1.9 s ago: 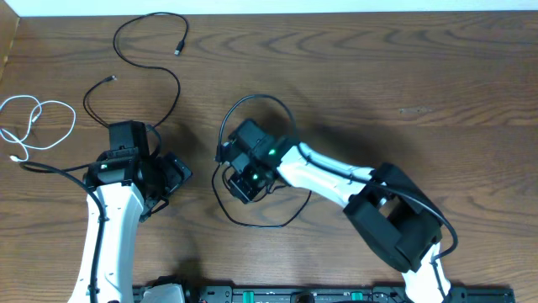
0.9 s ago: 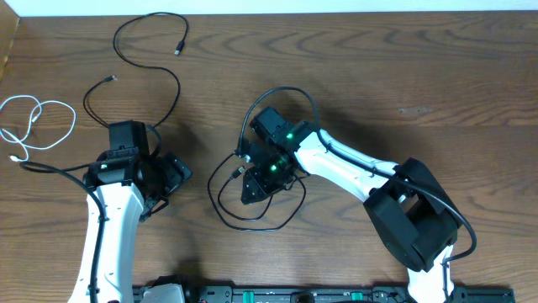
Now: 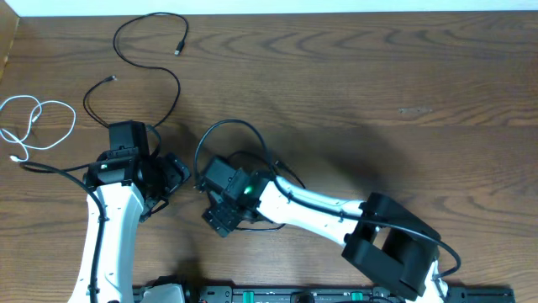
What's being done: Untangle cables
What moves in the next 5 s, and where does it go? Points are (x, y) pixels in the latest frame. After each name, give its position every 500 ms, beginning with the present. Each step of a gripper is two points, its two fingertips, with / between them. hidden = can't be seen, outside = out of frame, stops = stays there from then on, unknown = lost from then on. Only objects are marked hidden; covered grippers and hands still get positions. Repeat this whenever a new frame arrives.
robot's left gripper: (152, 202)/(182, 174) (152, 202)/(182, 174) (152, 202)/(182, 174) (152, 202)/(182, 174) (152, 202)/(182, 174) (183, 190)/(215, 170) (200, 193)/(226, 184) (200, 186)/(215, 182) (209, 182)/(210, 182) (220, 187)/(221, 187) (216, 183)/(219, 182)
robot's right gripper: (212, 223)/(232, 201) (217, 216)/(237, 199) (226, 208)/(226, 208) (242, 185)/(245, 184) (319, 152)/(359, 150) (330, 146)/(370, 147) stops

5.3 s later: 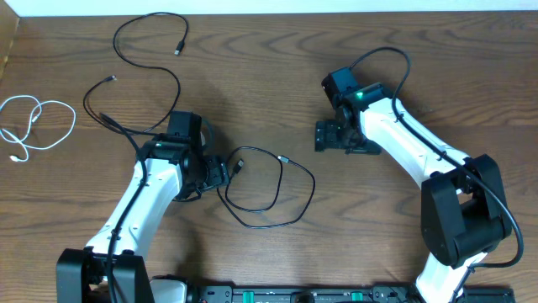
black USB cable: (263, 189) (263, 189) (263, 189) (264, 188) (265, 187) (270, 174) (263, 184) (257, 194) (255, 199) (276, 182) (280, 179)
robot's left gripper: (197, 186)/(226, 177) (218, 177)/(242, 172) (225, 179)/(241, 177) (234, 178)/(237, 179) (233, 189)/(235, 189) (242, 144)/(244, 144) (234, 134)/(235, 134) (246, 126)/(246, 126) (253, 138)/(254, 138) (252, 150)/(252, 150) (260, 169)/(266, 173)
robot's right gripper: (322, 146)/(361, 149) (295, 142)/(331, 147) (302, 141)/(338, 148) (302, 141)/(338, 148) (302, 145)/(339, 151) (273, 163)/(304, 161) (274, 164)/(291, 164) (276, 164)/(289, 164) (282, 164)/(282, 164) (290, 139)/(290, 139) (287, 140)/(287, 140)

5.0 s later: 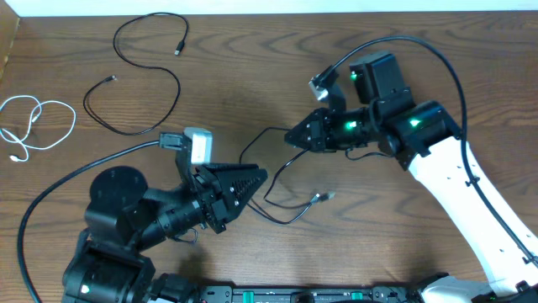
black USB cable: (280, 179) (274, 186) (267, 193) (273, 194) (284, 182) (292, 176) (297, 180) (293, 185) (291, 187) (288, 189) (289, 184)
robot's left gripper: (260, 169)/(266, 173) (260, 181)/(276, 195) (262, 176)/(274, 185) (268, 179)/(269, 179) (272, 169)/(273, 170) (276, 165)/(277, 166) (263, 164)/(281, 176) (275, 164)/(293, 175) (291, 176)/(296, 181) (293, 178)/(294, 179) (270, 150)/(271, 151)
robot's right gripper: (287, 140)/(287, 140) (272, 155)/(272, 155) (264, 158)/(265, 158) (262, 154)/(269, 154) (290, 116)/(311, 123) (303, 123)/(303, 123) (305, 131)/(306, 131) (292, 138)/(292, 138) (293, 137)/(293, 137) (293, 137)/(293, 137) (302, 138)/(337, 144)

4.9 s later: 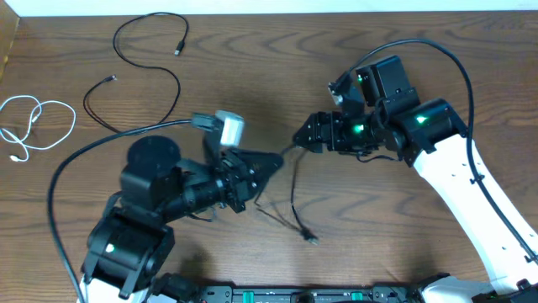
black USB cable: (287, 190) (296, 161) (282, 156) (253, 167) (210, 160) (109, 166) (95, 176) (71, 197) (62, 205) stops
robot's left gripper: (280, 158)/(281, 159) (246, 133)/(247, 133) (251, 138)/(252, 139) (236, 129)/(238, 128) (166, 109)/(167, 109) (64, 114)/(65, 112) (7, 132)/(8, 130) outside outside/(3, 185) outside/(10, 175) (49, 208)/(55, 198)
robot's right gripper: (297, 139)/(327, 143) (326, 124)/(365, 135) (351, 95)/(383, 120) (369, 123)/(404, 151) (373, 126)/(410, 154) (373, 131)/(410, 158) stops

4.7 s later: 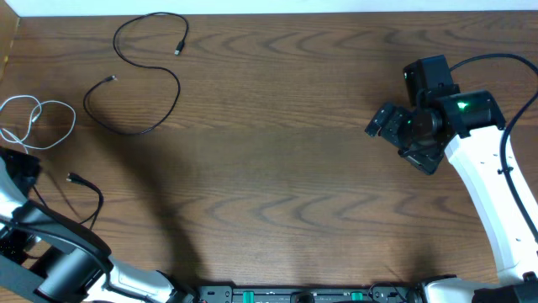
robot's left gripper: (26, 198)/(34, 183) (55, 204)/(56, 202) (59, 190)/(61, 187) (26, 190)/(43, 155) (46, 140)/(61, 106) (177, 137)/(212, 126) (177, 158)/(218, 156) (160, 221)/(209, 222) stops
robot's right gripper: (373, 131)/(410, 158) (373, 131)/(410, 158) (373, 131)/(410, 158) (373, 131)/(410, 158) (373, 131)/(410, 158) (373, 131)/(410, 158) (373, 131)/(410, 158) (367, 145)/(408, 167) (373, 186)/(423, 200) (385, 202)/(434, 220) (385, 188)/(434, 201)

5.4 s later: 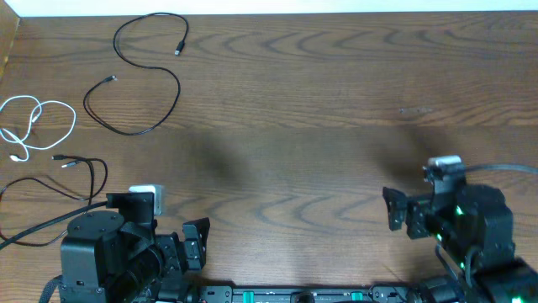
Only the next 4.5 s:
robot's right gripper: (386, 189)/(433, 182) (406, 184)/(458, 176) (403, 173)/(454, 164) (398, 170)/(444, 166) stops

